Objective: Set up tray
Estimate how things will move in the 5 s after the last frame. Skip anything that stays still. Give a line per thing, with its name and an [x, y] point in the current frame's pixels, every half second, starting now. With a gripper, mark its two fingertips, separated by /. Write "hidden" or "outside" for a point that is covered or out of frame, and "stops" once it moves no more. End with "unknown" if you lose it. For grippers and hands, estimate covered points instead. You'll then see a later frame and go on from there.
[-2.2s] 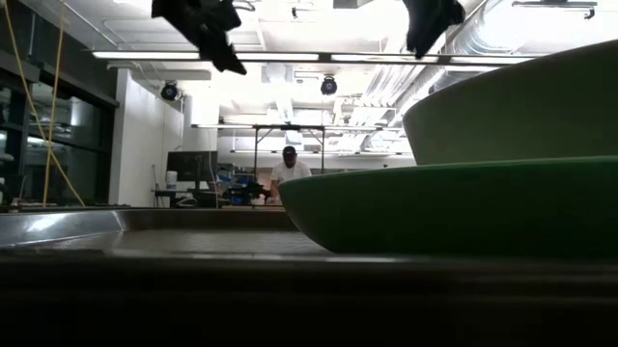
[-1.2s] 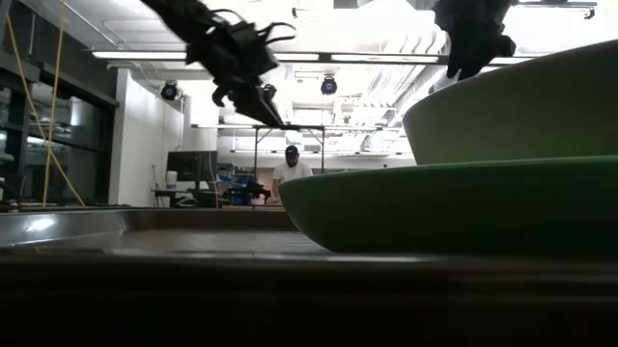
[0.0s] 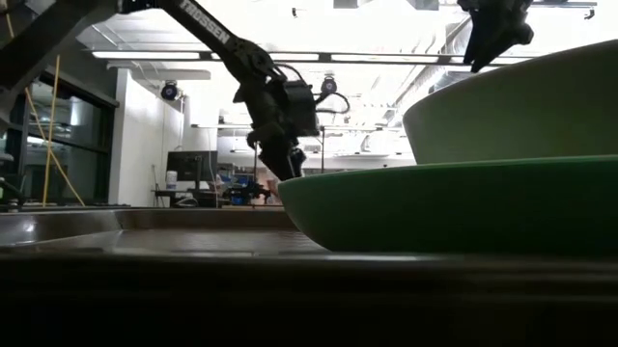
robot's left gripper: [302, 196]/[294, 192] [318, 200]/[314, 195] [318, 212]/[313, 208] [320, 212]/[315, 207] [320, 212]/[315, 206] [322, 207]/[318, 198] [316, 200]/[309, 189] [300, 202]/[294, 191] [314, 201]/[322, 189] [377, 177]/[378, 167] [380, 182]/[378, 183]
robot's right gripper: [463, 64]/[470, 70] [458, 60]/[465, 67] [458, 60]/[465, 67] [458, 60]/[464, 67] [454, 57]/[460, 65] [452, 56]/[459, 64] [453, 56]/[459, 64] [452, 55]/[458, 63] [449, 52]/[455, 61] [450, 48]/[454, 59] [451, 44]/[453, 56]

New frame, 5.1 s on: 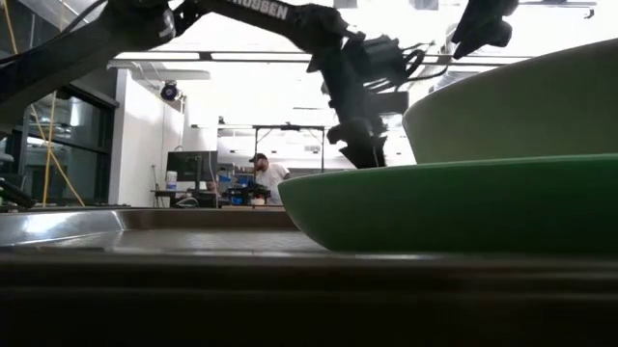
red cloth napkin: hidden hidden hidden hidden hidden hidden hidden hidden hidden [264, 38] [174, 35]
robot's left gripper: [384, 181]/[377, 187] [394, 197]/[389, 209] [378, 214]/[374, 225] [373, 217]/[369, 227] [376, 230]/[371, 241] [376, 247]/[374, 251] [376, 245]/[376, 245] [364, 157]/[364, 157] [342, 41]/[342, 41] [259, 3]/[259, 3] [184, 0]/outside
robot's right gripper: [451, 44]/[453, 55] [458, 47]/[460, 58] [458, 42]/[459, 54] [458, 43]/[459, 55] [458, 43]/[459, 55] [460, 38]/[461, 51] [470, 22]/[471, 36] [471, 22]/[472, 35] [467, 24]/[469, 35] [464, 24]/[467, 35] [452, 10]/[456, 24]

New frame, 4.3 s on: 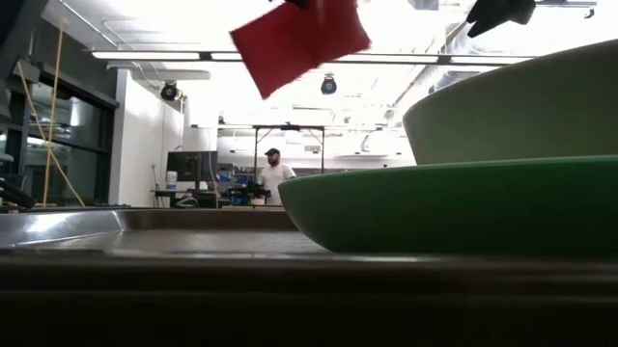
red cloth napkin: [299, 39] [210, 36] [158, 37] [162, 42] [166, 47] [173, 61] [184, 88] [147, 91] [128, 107] [137, 138] [140, 175]
robot's left gripper: [302, 10]/[302, 9] outside [175, 28]/[175, 27] [187, 55]/[187, 55] [187, 32]/[187, 31] outside [210, 85]/[210, 84] [184, 55]/[185, 54] [174, 57]/[174, 56] [211, 110]/[211, 108] [189, 133]/[189, 132]
robot's right gripper: [465, 24]/[467, 35] [457, 17]/[461, 30] [448, 6]/[452, 20] [443, 5]/[447, 21] [431, 21]/[434, 35] [434, 14]/[434, 29] stops

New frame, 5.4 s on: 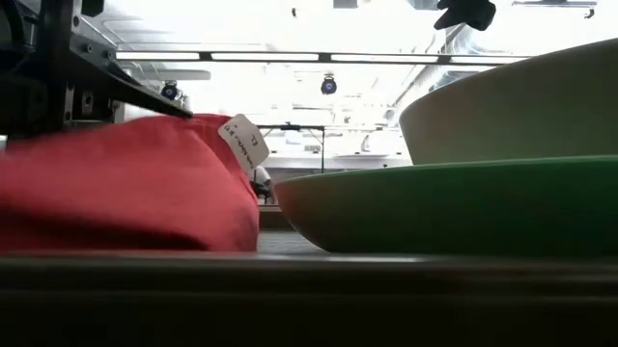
red cloth napkin: [135, 187] [131, 181] [130, 184] [130, 189] [130, 188] [121, 201] [125, 221] [143, 226] stops
robot's left gripper: [186, 146]/[191, 117] [192, 131]/[198, 80] [191, 123]/[197, 62] [174, 166]/[183, 83] [173, 143]/[181, 58] [127, 177]/[142, 113] [103, 223]/[115, 193] [155, 215]/[166, 194] [114, 199]/[120, 192] [162, 151]/[177, 149] [172, 147]/[196, 144]
robot's right gripper: [435, 10]/[433, 26] [435, 10]/[433, 25] [438, 12]/[436, 27] [437, 12]/[435, 27] [437, 11]/[434, 26] [436, 10]/[434, 25] [435, 11]/[432, 26] [432, 16]/[429, 31] [435, 19]/[432, 33] [434, 21]/[432, 35] [425, 26]/[427, 38]

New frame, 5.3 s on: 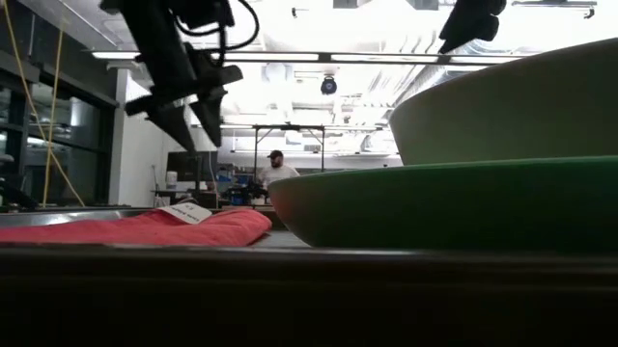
robot's left gripper: [194, 153]/[220, 147] [205, 173]/[232, 164] [231, 192]/[258, 181] [228, 196]/[257, 187] [232, 212]/[260, 210] [229, 212]/[259, 212] [222, 219]/[254, 218] [224, 231]/[256, 231] [225, 231]/[241, 233] [231, 231]/[235, 231] [234, 186]/[238, 185]
robot's right gripper: [437, 41]/[439, 51] [448, 53]/[449, 61] [450, 54]/[449, 61] [450, 52]/[448, 60] [452, 50]/[449, 59] [458, 52]/[455, 62] [459, 51]/[456, 61] stops

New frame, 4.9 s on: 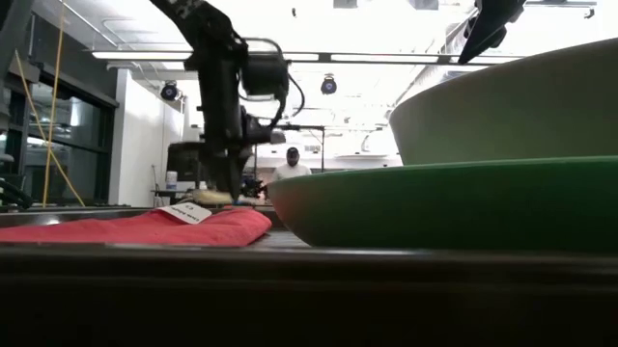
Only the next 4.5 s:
knife with cream handle: [222, 198] [200, 160] [177, 122] [154, 84] [172, 116] [194, 109] [165, 144] [151, 186] [160, 218] [164, 231]
robot's left gripper: [230, 200]/[234, 200] [215, 123]/[219, 121] [194, 113]/[200, 110] [186, 100]/[193, 99] [202, 125]/[209, 125] [239, 108]/[245, 108] [168, 137]/[174, 138] [197, 204]/[205, 205] [191, 204]/[228, 209] [189, 156]/[224, 163]
robot's right gripper: [463, 52]/[459, 61] [466, 49]/[461, 59] [458, 44]/[453, 54] [461, 41]/[457, 53] [464, 40]/[460, 52] [468, 41]/[464, 53] [471, 35]/[467, 49] [478, 28]/[473, 43] [484, 24]/[478, 39] [486, 24]/[480, 39]

